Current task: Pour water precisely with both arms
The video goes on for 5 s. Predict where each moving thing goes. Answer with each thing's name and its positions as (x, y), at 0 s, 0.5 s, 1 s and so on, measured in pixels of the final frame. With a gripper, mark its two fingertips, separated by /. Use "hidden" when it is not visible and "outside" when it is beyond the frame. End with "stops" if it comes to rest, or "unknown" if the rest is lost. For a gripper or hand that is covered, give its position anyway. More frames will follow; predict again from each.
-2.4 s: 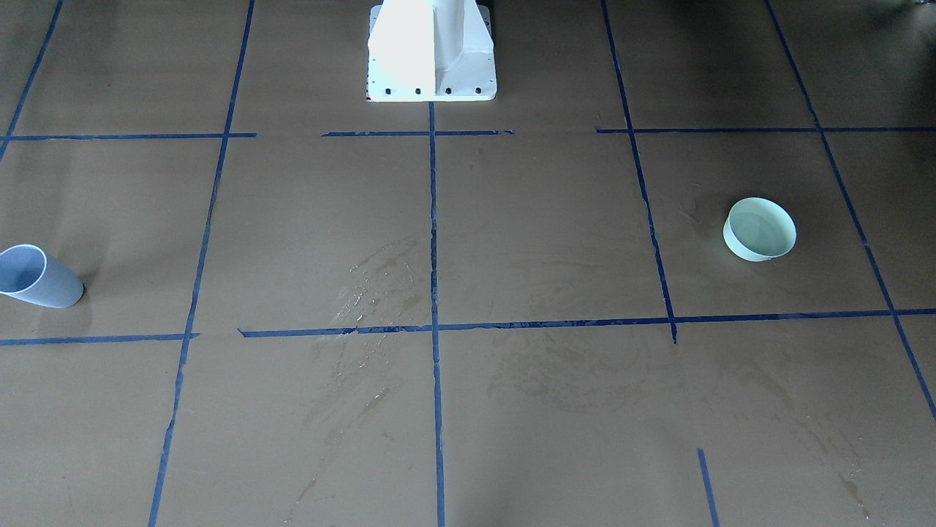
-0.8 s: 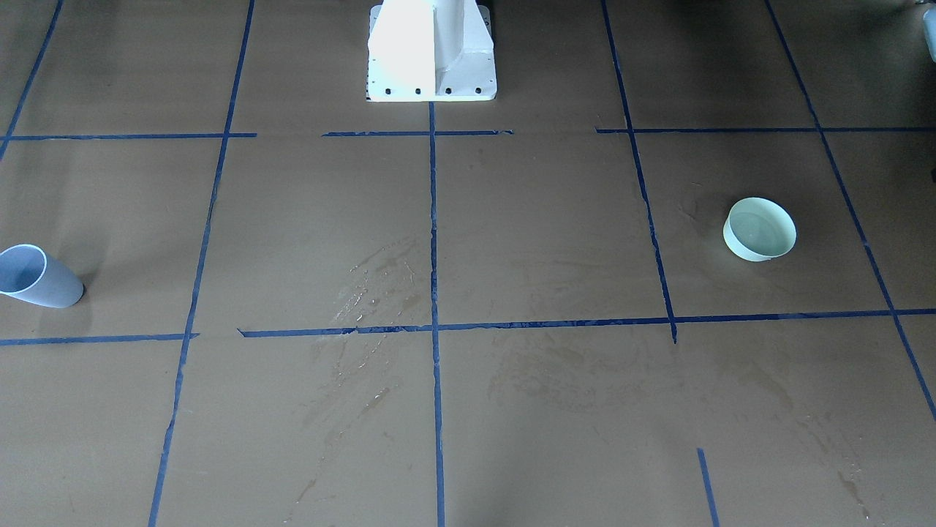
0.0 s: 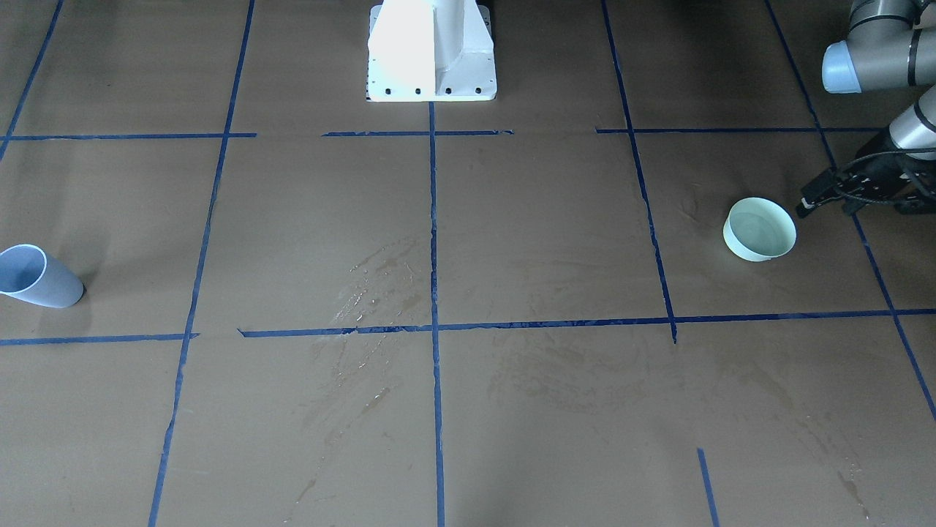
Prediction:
pale green bowl: (759, 230) (759, 230) (759, 230) (758, 230) (753, 233) (711, 244) (606, 258) (534, 261) (464, 264) (436, 265) (436, 265)
robot's left gripper: (845, 212)/(801, 214) (811, 217)/(770, 220) (799, 221)/(770, 225) (786, 225)/(778, 226) (782, 226)/(779, 226) (753, 242)/(752, 242) (640, 257)/(638, 257) (526, 251)/(524, 251) (471, 257)/(470, 257) (479, 257)/(456, 260) (502, 229)/(452, 233)

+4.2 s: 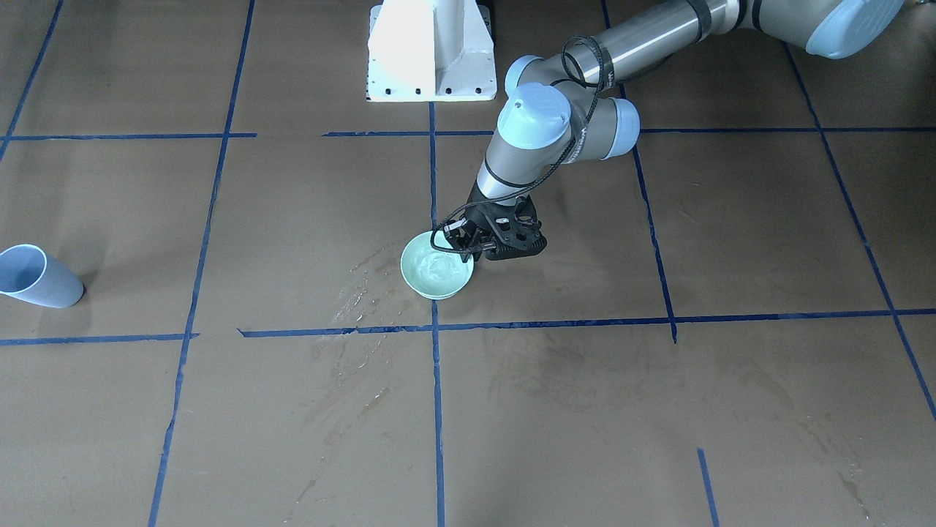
robot's left gripper: (470, 258)/(466, 259) (485, 251)/(453, 255) (520, 215)/(468, 218) (566, 204)/(513, 200) stops
robot's right gripper: outside outside outside outside (36, 209)/outside (72, 213)/(15, 222) (77, 223)/(19, 229) (83, 240)/(26, 243) (85, 261)/(28, 263) (87, 268)/(29, 270) (83, 271)/(25, 272)

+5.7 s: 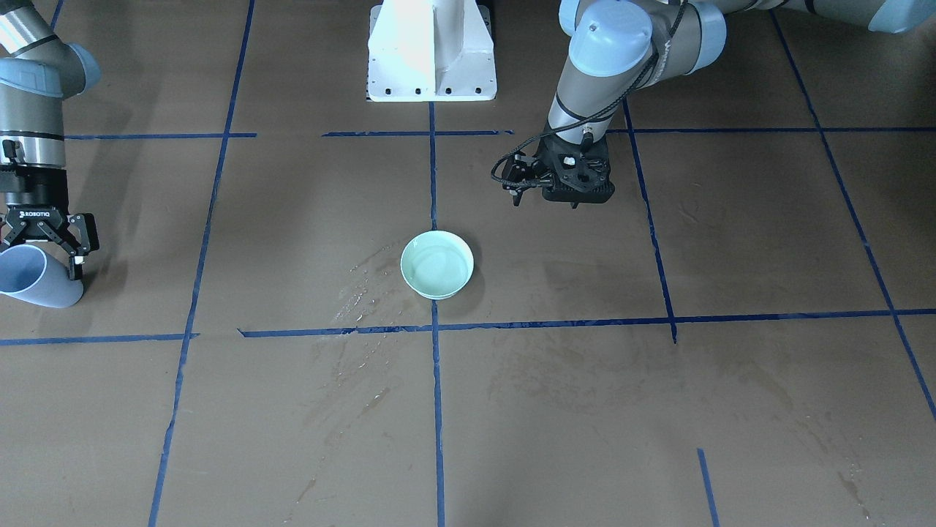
light blue cup: (38, 277) (36, 279) (34, 282) (32, 284) (74, 285) (116, 287) (159, 288) (234, 276) (311, 263) (368, 254) (374, 255)
robot's right gripper: (80, 276)/(21, 277) (71, 280)/(11, 279) (74, 286)/(18, 286) (68, 292)/(17, 291) (80, 291)/(25, 293) (131, 288)/(73, 296) (197, 294)/(139, 304) (285, 285)/(232, 296) (360, 270)/(315, 274) (389, 262)/(352, 260) (391, 265)/(364, 260)

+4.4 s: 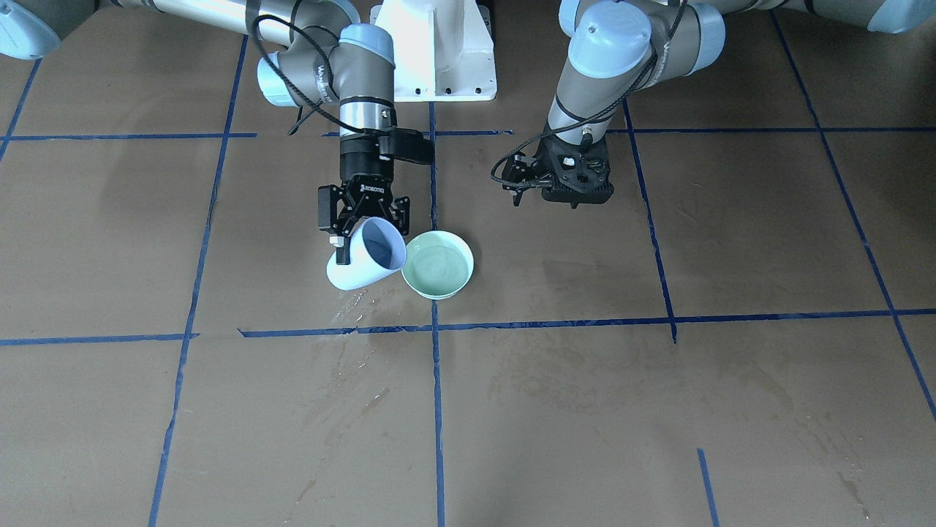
light blue cup: (367, 253) (372, 255) (376, 256) (376, 255) (376, 255) (376, 255) (376, 254) (378, 253) (379, 250) (379, 244) (379, 238)
robot's right gripper: (386, 263)/(347, 263) (390, 263)/(360, 259) (392, 264)/(370, 259) (390, 263)/(373, 257) (390, 263)/(373, 256) (390, 263)/(373, 256) (390, 263)/(373, 256) (391, 263)/(374, 256) (394, 260)/(375, 253) (404, 251)/(376, 246) (408, 247)/(365, 246)

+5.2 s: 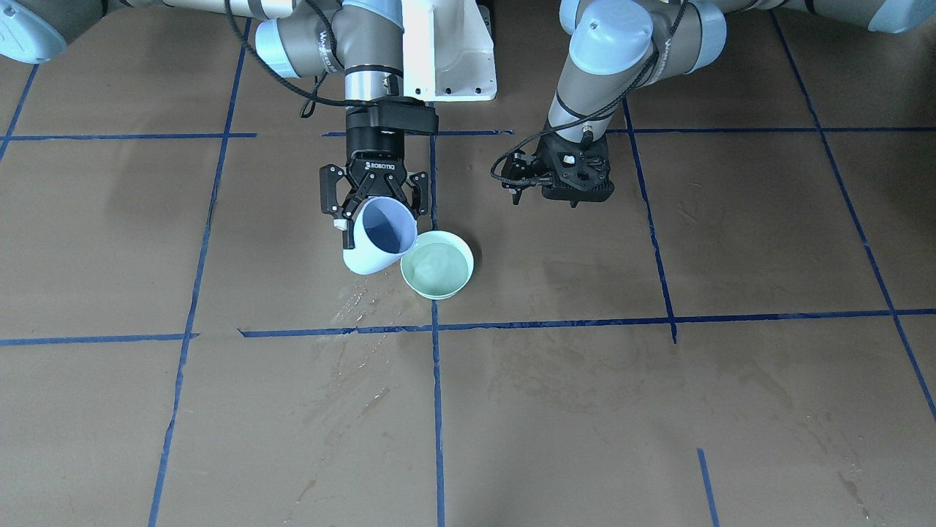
light blue cup: (379, 236) (284, 241) (190, 247) (96, 253) (56, 269) (37, 275) (29, 273) (21, 272) stops
robot's right gripper: (403, 246)/(355, 247) (357, 254)/(302, 258) (229, 258)/(171, 259) (139, 263)/(83, 263) (94, 281)/(42, 282) (62, 281)/(11, 281) (52, 280)/(2, 280) stops

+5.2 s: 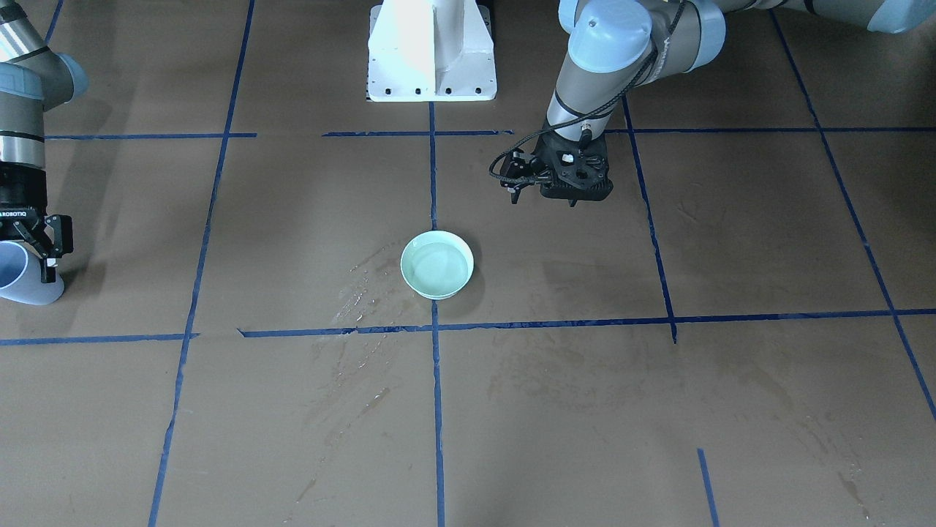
robot's right gripper: (52, 280)/(1, 281) (56, 277)/outside (54, 272)/outside (49, 255)/outside (25, 229)/outside (7, 205)/outside outside outside outside outside outside

